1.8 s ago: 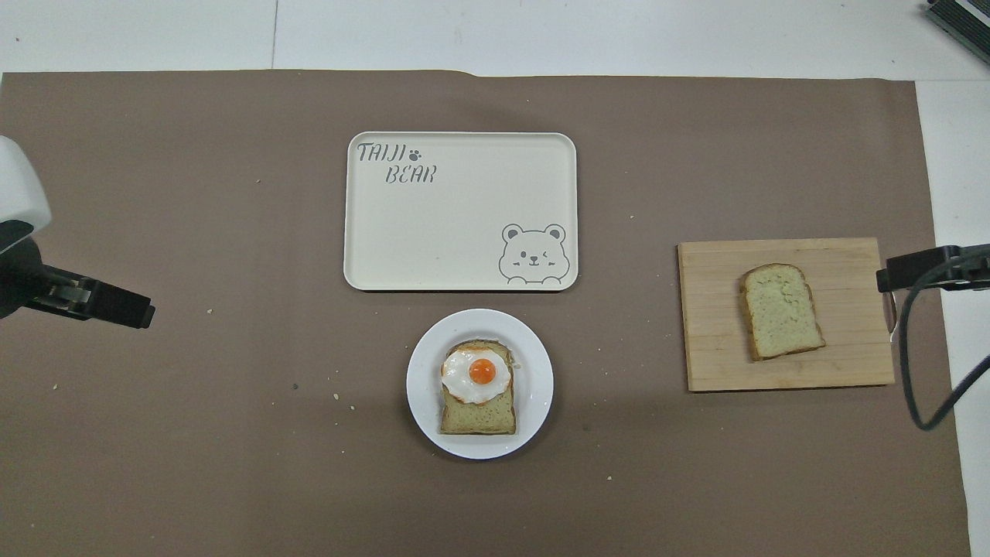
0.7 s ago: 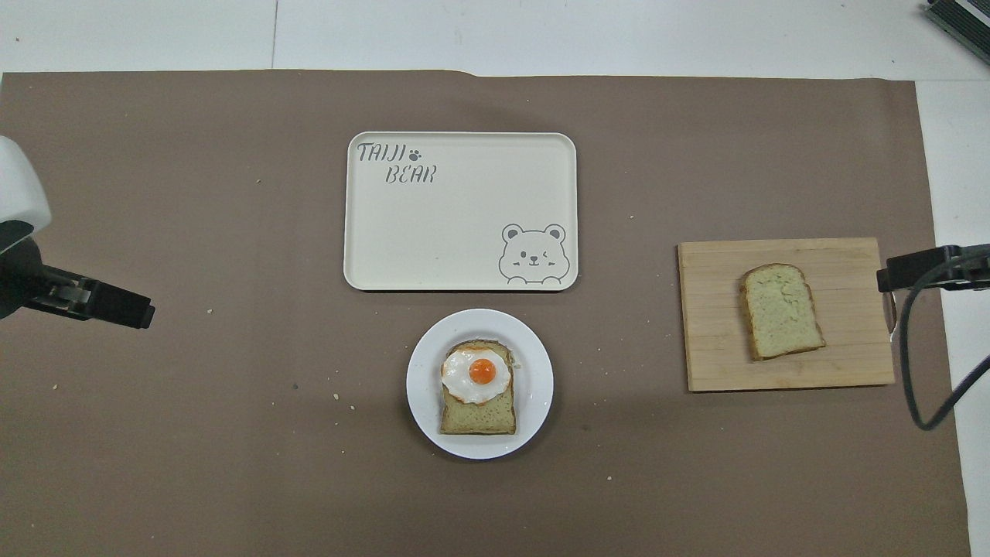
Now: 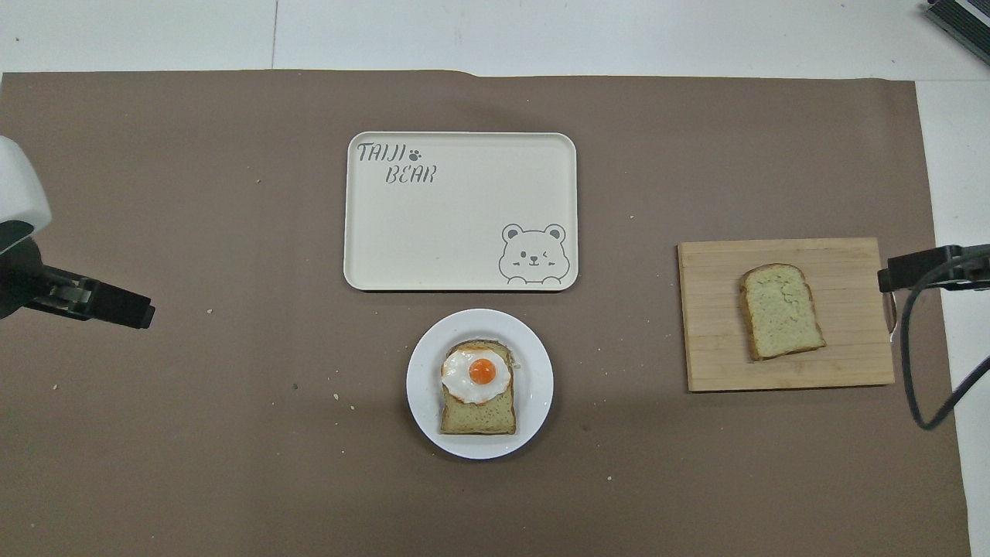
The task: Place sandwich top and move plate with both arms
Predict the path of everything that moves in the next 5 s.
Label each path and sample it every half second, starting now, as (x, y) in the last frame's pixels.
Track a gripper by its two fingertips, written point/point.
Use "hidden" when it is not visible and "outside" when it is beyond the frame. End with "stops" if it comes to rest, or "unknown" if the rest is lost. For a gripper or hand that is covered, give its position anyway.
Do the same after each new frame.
robot's left gripper: (143, 317)/(56, 298) (143, 317)/(56, 298) (143, 317)/(56, 298) (143, 317)/(56, 298) (143, 317)/(56, 298) (143, 317)/(56, 298) (143, 317)/(57, 298) (150, 318)/(64, 298) (207, 342)/(126, 315) stops
robot's right gripper: (975, 279)/(886, 280) (976, 279)/(888, 280) (981, 281)/(892, 282) outside/(906, 283) outside/(919, 290) (916, 276)/(848, 280) (862, 263)/(805, 270) (836, 281)/(786, 287) (812, 290)/(782, 294) (803, 290)/(787, 292) (805, 285)/(799, 286)

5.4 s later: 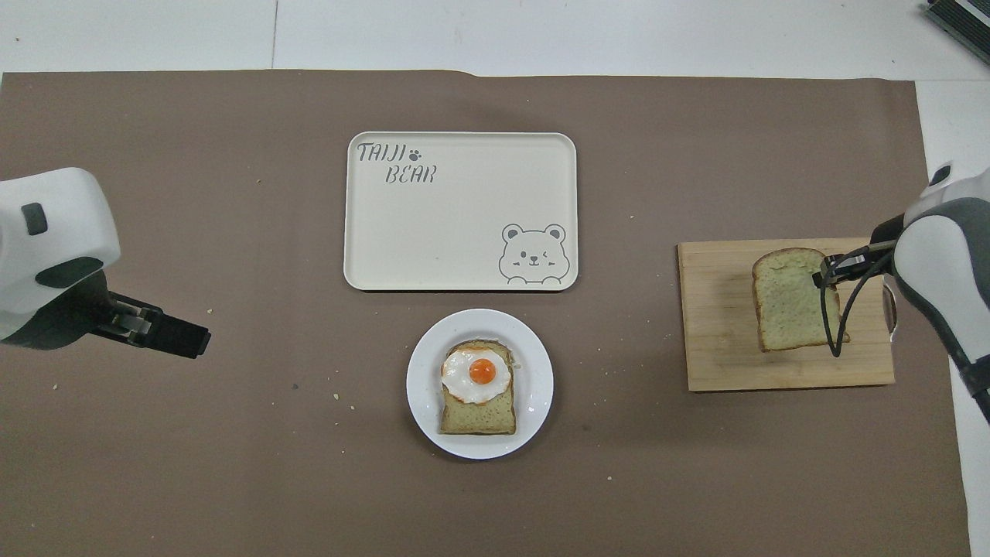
plain bread slice: (798, 299) (698, 288) (596, 307) (517, 327) (494, 346) (481, 364) (490, 351) stops
robot's left gripper: (198, 342)/(118, 317) (198, 342)/(118, 317) (198, 342)/(117, 317) (198, 342)/(117, 317) (198, 342)/(117, 317) (198, 342)/(117, 317) (198, 342)/(117, 317) (188, 339)/(107, 315) (208, 333)/(130, 312) (277, 310)/(218, 305) (330, 325)/(278, 325)
robot's right gripper: (825, 279)/(818, 280) (731, 272)/(724, 272) (623, 290)/(616, 290) (547, 308)/(540, 308) (522, 335)/(514, 336) (508, 344)/(501, 345) (569, 297)/(527, 301) (655, 247)/(599, 249) (760, 236)/(698, 235) (877, 258)/(801, 252) (960, 277)/(873, 266)

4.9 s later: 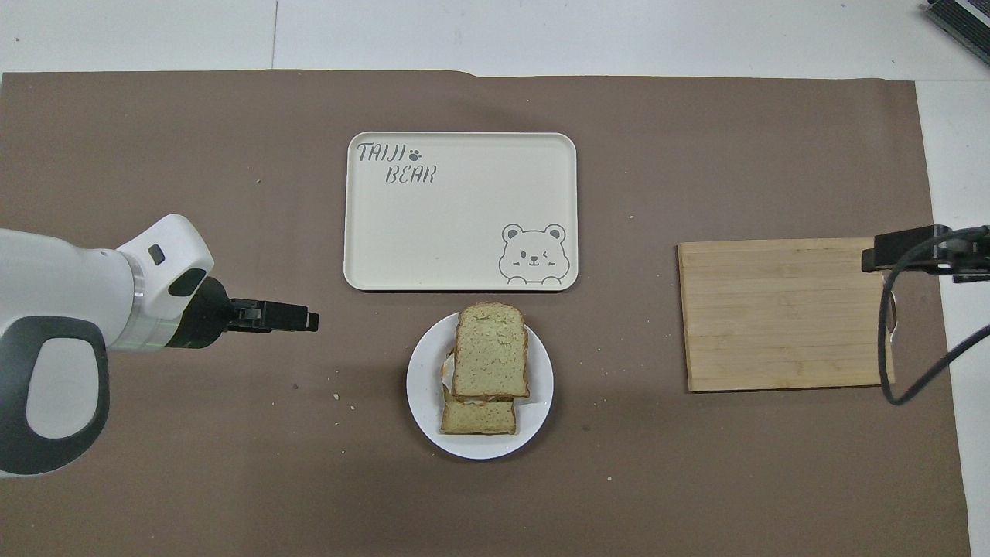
plain bread slice: (490, 351) (490, 351) (490, 351) (490, 351) (492, 351) (497, 350) (499, 348) (472, 322) (441, 257) (434, 203) (447, 187)
white round plate: (480, 384) (480, 384) (480, 384) (480, 384) (483, 384) (486, 384) (487, 384) (457, 361) (425, 294) (423, 239) (437, 220)
bread slice with fried egg: (478, 388) (478, 388) (478, 388) (478, 388) (480, 388) (483, 388) (486, 388) (456, 364) (425, 298) (424, 243) (439, 225)
robot's left gripper: (312, 321)/(258, 320) (379, 342)/(332, 344) (424, 357)/(380, 359) (436, 366)/(400, 368) (441, 376)/(418, 376) (435, 376)/(428, 376) (435, 378)/(431, 378) (403, 351)/(399, 352) (369, 289)/(366, 290) (364, 238)/(362, 240) (389, 222)/(386, 224)
robot's right gripper: (953, 271)/(867, 261) (956, 280)/(870, 270) (975, 276)/(885, 269) (976, 276)/(886, 269) (976, 276)/(886, 269) (976, 276)/(885, 269) (974, 278)/(884, 271) stops

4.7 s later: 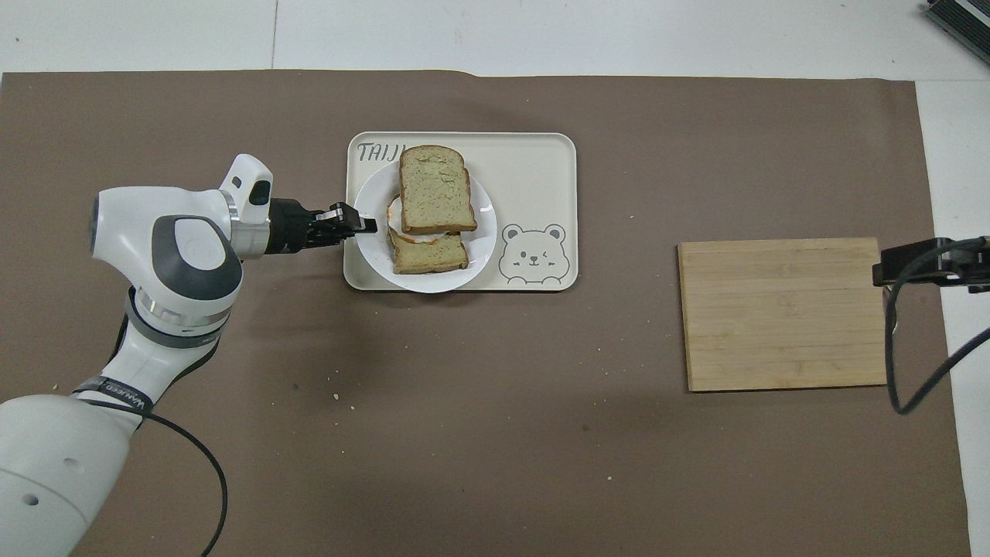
plain bread slice: (436, 190) (455, 184) stops
white round plate: (425, 223) (446, 218) stops
bread slice with fried egg: (427, 227) (447, 223) stops
robot's left gripper: (373, 225)/(370, 227) (394, 222)/(391, 224) (389, 212)/(362, 223) (325, 217)/(283, 221) (215, 228)/(154, 216) (95, 243)/(15, 224) (29, 261)/outside (4, 273)/outside (16, 293)/outside (12, 295)/outside (67, 313)/outside

